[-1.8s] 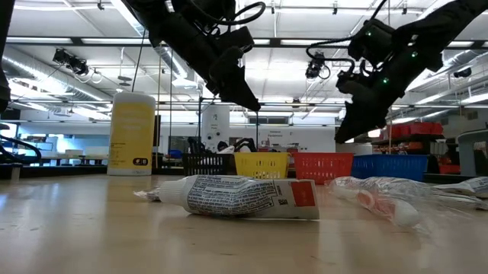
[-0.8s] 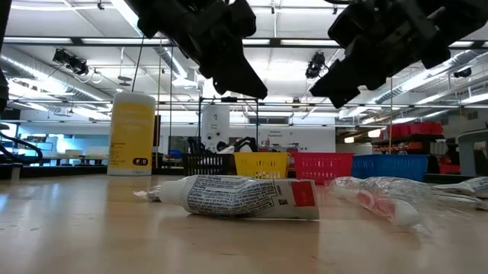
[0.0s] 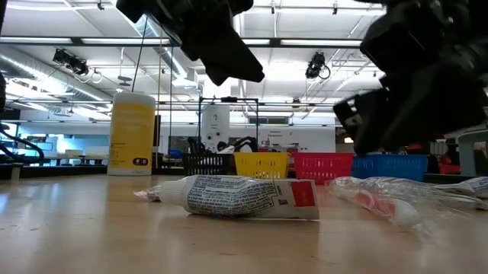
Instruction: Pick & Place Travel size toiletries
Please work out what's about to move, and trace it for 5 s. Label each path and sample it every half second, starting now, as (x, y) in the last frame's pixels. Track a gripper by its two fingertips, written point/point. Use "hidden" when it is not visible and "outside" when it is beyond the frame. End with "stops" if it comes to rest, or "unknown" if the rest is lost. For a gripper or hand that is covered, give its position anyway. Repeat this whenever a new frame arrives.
red toothbrush in clear wrapper: (377, 200) (358, 200) (353, 197) (332, 189) (295, 131) (298, 66) (285, 18) (302, 14) (299, 12) (295, 11) (292, 10)
robot's left gripper: (261, 77)/(259, 71) (260, 77)/(259, 71) (260, 77)/(259, 70) (234, 56)/(232, 50) (227, 65)/(229, 65) (233, 66)/(235, 65) (257, 32)/(258, 29) (259, 26)/(261, 23) outside outside outside
robot's right gripper: (381, 150)/(355, 153) (355, 189)/(329, 183) (355, 200)/(329, 192) (324, 195)/(320, 194) (287, 113)/(286, 112) (293, 72)/(293, 71) (270, 17)/(270, 19) (293, 6)/(293, 7) outside outside outside

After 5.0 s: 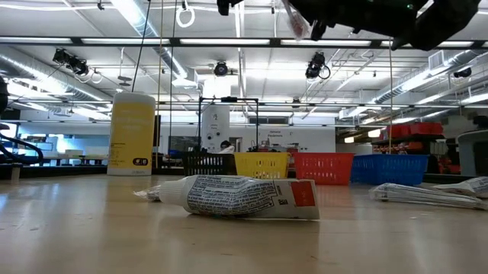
red toothbrush in clear wrapper: (292, 10) (280, 14) (270, 27) (248, 58) (215, 100) (204, 116) hidden hidden hidden hidden hidden
robot's left gripper: outside outside outside (251, 39)/(252, 38) (224, 87)/(225, 87) (213, 113)/(214, 112) (208, 134)/(211, 133) (211, 131)/(218, 129) (226, 124)/(234, 120) (241, 116)/(246, 111) (242, 114)/(247, 109)
robot's right gripper: outside outside (261, 5)/(261, 8) (264, 51)/(264, 55) (285, 81)/(287, 83) (285, 82)/(287, 84) (285, 81)/(287, 83) (285, 81)/(287, 83) (283, 74)/(285, 76) (305, 98)/(303, 101) (448, 107)/(427, 123)

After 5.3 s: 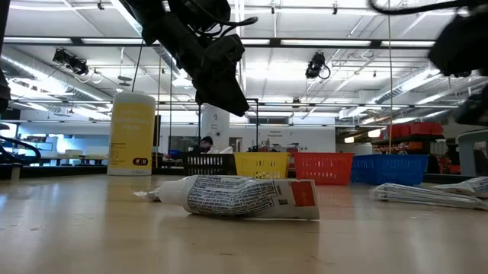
blue toothbrush in clear wrapper: hidden hidden hidden hidden hidden hidden (433, 143) (339, 115) (263, 94) (258, 93) (257, 100)
robot's left gripper: (242, 114)/(247, 109) (244, 112)/(247, 109) (255, 101)/(257, 99) (256, 100)/(258, 98) (256, 101)/(258, 98) (256, 101)/(258, 98) (261, 95)/(263, 89) (262, 92)/(267, 80) (261, 92)/(267, 80) (259, 95)/(265, 82) (259, 96)/(265, 84)
robot's right gripper: outside outside outside outside outside outside (437, 149)/(435, 149) (314, 116)/(314, 115) (280, 87)/(280, 86) (273, 80)/(273, 79) (269, 79)/(268, 78)

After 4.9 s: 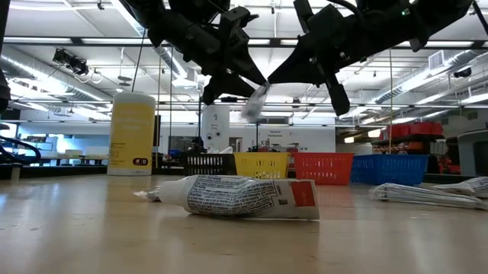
blue toothbrush in clear wrapper: (257, 100) (257, 100) (261, 102) (265, 103) (256, 97) (256, 100) (255, 104) (240, 112) (228, 134) (227, 148) (229, 150)
robot's left gripper: (259, 97)/(265, 85) (261, 95)/(266, 83) (257, 100)/(264, 90) (259, 97)/(264, 89) (259, 96)/(265, 89) (259, 96)/(261, 94) (259, 96)/(260, 95) (240, 110)/(240, 110) (232, 131)/(232, 131) (225, 147)/(226, 147) (223, 148)/(229, 149)
robot's right gripper: (270, 81)/(269, 80) (268, 77)/(268, 76) (279, 95)/(279, 94) (277, 96)/(277, 95) (269, 90)/(269, 89) (268, 87)/(268, 86) (268, 87)/(268, 87) (272, 99)/(273, 97) (274, 104)/(275, 101) (277, 110)/(277, 108) (276, 110)/(276, 108)

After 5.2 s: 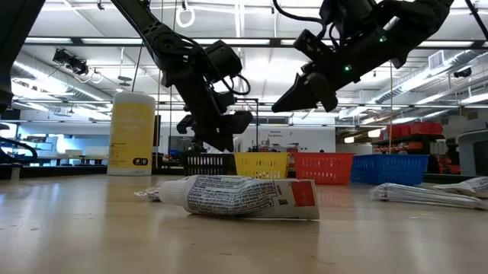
white toothpaste tube: (239, 196) (239, 196) (239, 196) (239, 196) (239, 196) (239, 196) (239, 196) (242, 196) (248, 194) (257, 186) (278, 155)
robot's left gripper: (224, 149)/(232, 150) (225, 150)/(233, 150) (242, 146)/(249, 145) (254, 135)/(259, 131) (261, 107)/(257, 98) (264, 89)/(258, 78) (251, 87)/(239, 73) (219, 158)/(187, 164) (213, 206)/(187, 220) (239, 196)/(230, 205) (262, 160)/(266, 167)
robot's right gripper: (273, 110)/(274, 108) (274, 111)/(274, 110) (274, 111)/(274, 110) (274, 112)/(274, 111) (276, 115)/(276, 114) (275, 115)/(275, 116) (290, 128)/(290, 129) (289, 128)/(289, 129) (289, 128)/(289, 129) (289, 128)/(289, 129) (324, 143)/(323, 143)

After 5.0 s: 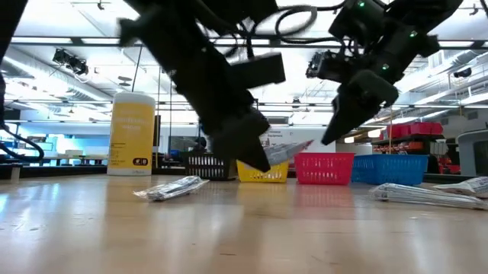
white toothpaste tube: (278, 155) (299, 112) (274, 138) hidden hidden hidden hidden hidden hidden hidden hidden
robot's left gripper: (262, 160)/(266, 167) (288, 118)/(295, 122) (267, 142)/(273, 143) (258, 149)/(266, 151) (271, 140)/(279, 139) (253, 119)/(260, 118) (228, 117)/(237, 115) (210, 107)/(224, 102) (182, 156)/(200, 157) (178, 177)/(197, 181) (174, 194)/(191, 200)
robot's right gripper: (324, 143)/(323, 143) (338, 136)/(337, 135) (335, 136)/(335, 135) (335, 136)/(335, 135) (335, 136)/(335, 136) (335, 137)/(336, 136) (328, 132)/(327, 132) (324, 128)/(324, 128) (335, 121)/(335, 124) (334, 115)/(333, 118) (329, 111)/(329, 113)

